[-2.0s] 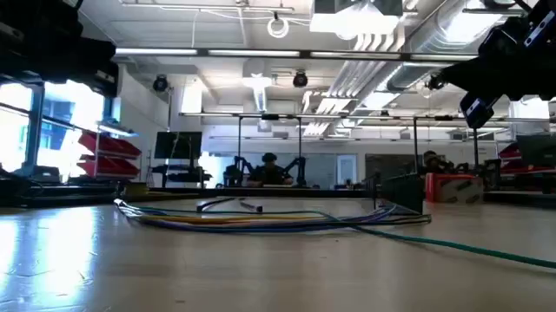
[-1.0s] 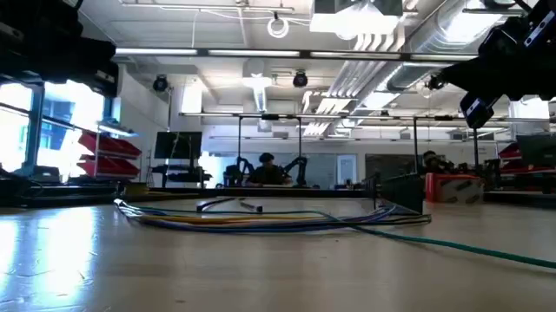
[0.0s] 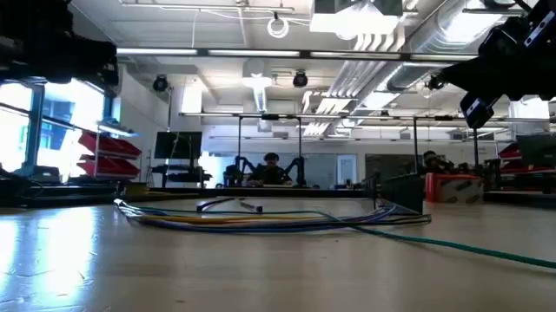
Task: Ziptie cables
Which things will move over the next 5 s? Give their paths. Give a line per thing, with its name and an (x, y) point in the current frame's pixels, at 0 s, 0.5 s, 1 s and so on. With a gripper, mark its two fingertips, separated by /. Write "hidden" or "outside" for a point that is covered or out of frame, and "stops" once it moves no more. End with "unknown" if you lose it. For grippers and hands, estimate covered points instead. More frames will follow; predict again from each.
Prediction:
bundle of coloured cables: (282, 222) (282, 222) (282, 222) (282, 222) (283, 222) (284, 222) (297, 199) (388, 100) (367, 115) (345, 130) (368, 102)
left gripper: (114, 47)/(112, 50) (113, 24)/(109, 26) (143, 40)/(137, 41) (151, 84)/(132, 86) (132, 148)/(133, 147) (113, 212)/(134, 209) (156, 95)/(163, 93) outside outside outside outside
right gripper: (440, 74)/(443, 76) (431, 66)/(434, 70) (436, 50)/(440, 53) (429, 70)/(433, 74) (425, 85)/(429, 88) (421, 100)/(426, 102) (420, 99)/(425, 102) (423, 51)/(428, 54) outside outside (294, 33)/(301, 35)

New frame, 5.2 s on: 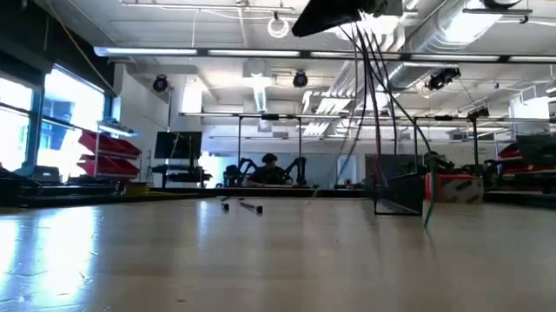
bundle of coloured cables: (378, 91) (439, 69) (395, 74) (369, 104) (361, 160) (332, 117) (324, 105) (322, 101) (323, 105) (322, 128) (332, 139)
left gripper: outside outside (173, 53)/(179, 50) (154, 133)/(163, 130) (121, 187)/(129, 183) (217, 122)/(224, 103) (260, 114)/(265, 91) (290, 119)/(292, 95) (218, 132)/(225, 126) (153, 168)/(158, 161) (236, 123)/(232, 103)
right gripper: (294, 33)/(301, 35) (376, 54)/(384, 50) (424, 88)/(434, 88) (414, 108)/(420, 109) (400, 179)/(407, 177) (357, 118)/(363, 118) (342, 102)/(349, 102) (335, 96)/(341, 97) (345, 107)/(352, 109) (339, 126)/(347, 128) (355, 132)/(364, 133)

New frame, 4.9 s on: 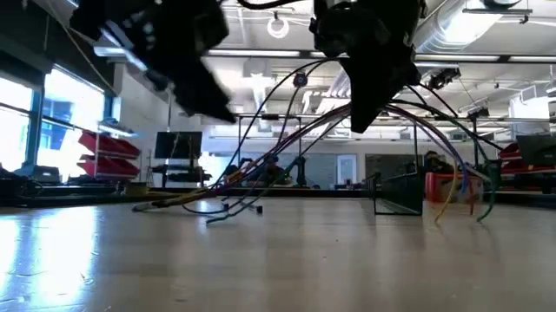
bundle of coloured cables: (330, 139) (339, 140) (351, 158) (364, 188) (368, 201) (366, 204) (360, 209) (358, 213) (358, 213) (355, 213) (337, 213)
black zip tie: (249, 205) (249, 205) (253, 206) (260, 206) (265, 206) (267, 206) (265, 206) (263, 206) (263, 206) (260, 206) (242, 206)
left gripper: (235, 122)/(228, 101) (241, 124)/(244, 111) (221, 141)/(228, 133) (183, 168)/(190, 162) (184, 190)/(192, 184) (210, 208)/(218, 201) (195, 213)/(201, 208) (163, 198)/(170, 193) (198, 205)/(205, 200) (211, 217)/(218, 213) (156, 215)/(165, 212)
right gripper: (353, 131)/(361, 133) (365, 135)/(372, 134) (381, 135)/(391, 134) (401, 134)/(416, 131) (407, 106)/(422, 104) (405, 60)/(415, 62) (441, 87)/(450, 88) (522, 160)/(534, 159) (473, 135)/(481, 136) (452, 131)/(460, 132) (434, 120)/(442, 122)

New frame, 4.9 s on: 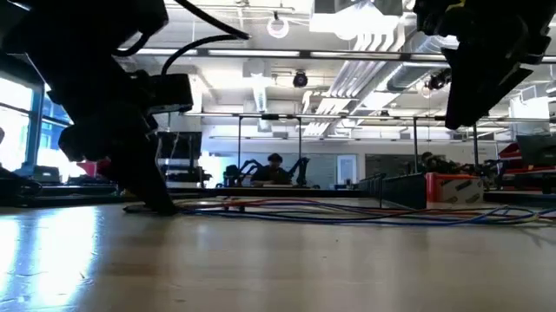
bundle of coloured cables: (343, 213) (311, 212) (278, 211) stops
black zip tie: (225, 203) (216, 203) (207, 204) (207, 204) (207, 204) (207, 204) (221, 203) (255, 187) (275, 157) (277, 137) (280, 118)
black zip tie: (245, 206) (231, 207) (217, 207) stops
left gripper: (168, 215)/(176, 211) (110, 216)/(121, 213) (52, 218)/(66, 215) (2, 211)/(17, 209) (175, 185)/(183, 179) (190, 198)/(206, 196) (185, 203)/(197, 201) (195, 179)/(201, 176) (202, 130)/(208, 126) (191, 106)/(197, 100) (179, 81)/(185, 74)
right gripper: (447, 127)/(454, 128) (383, 93)/(391, 96) (320, 60)/(327, 63) (300, 116)/(316, 127) (401, 99)/(410, 103) (392, 89)/(405, 96) (387, 85)/(400, 92) (388, 85)/(400, 92) (362, 84)/(373, 92) (297, 81)/(305, 93) (231, 78)/(236, 94)

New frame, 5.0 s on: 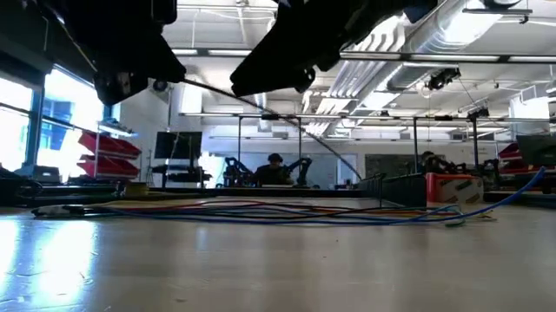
black zip tie: (280, 118) (274, 120) (265, 138) (248, 180) (230, 223) (230, 223) (230, 223) (230, 223) hidden hidden hidden
left gripper: (179, 81)/(185, 74) (178, 81)/(184, 73) (176, 81)/(182, 71) (176, 81)/(182, 67) (176, 81)/(182, 62) (106, 73)/(113, 62) outside outside outside outside outside
right gripper: (231, 78)/(236, 94) (235, 85)/(240, 97) (228, 82)/(234, 97) (212, 78)/(220, 92) (196, 74)/(205, 88) (204, 54)/(214, 74) (75, 153)/(91, 162) (35, 216)/(66, 215) outside outside outside

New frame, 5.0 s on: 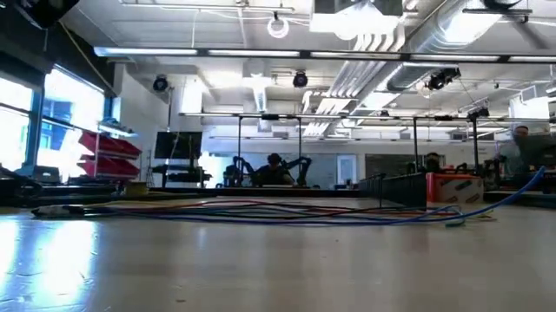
bundle of coloured cables: (278, 212) (278, 212) (278, 212) (278, 212) (278, 212) (275, 206) (276, 195) (276, 191) (280, 208) stops
black zip tie: hidden hidden (453, 22) (465, 49) (469, 54) (392, 67) (281, 87) (236, 95) (268, 91) (266, 91) (273, 108)
black zip tie: (217, 207) (217, 207) (217, 207) (217, 207) (217, 207) (193, 208) (178, 209) stops
left gripper: outside outside (50, 197)/(80, 192) (74, 218)/(88, 215) (90, 218)/(104, 215) (101, 185)/(114, 182) (118, 161)/(129, 156) (125, 153)/(135, 149) (132, 190)/(144, 185) (142, 215)/(153, 211) (141, 216)/(150, 212)

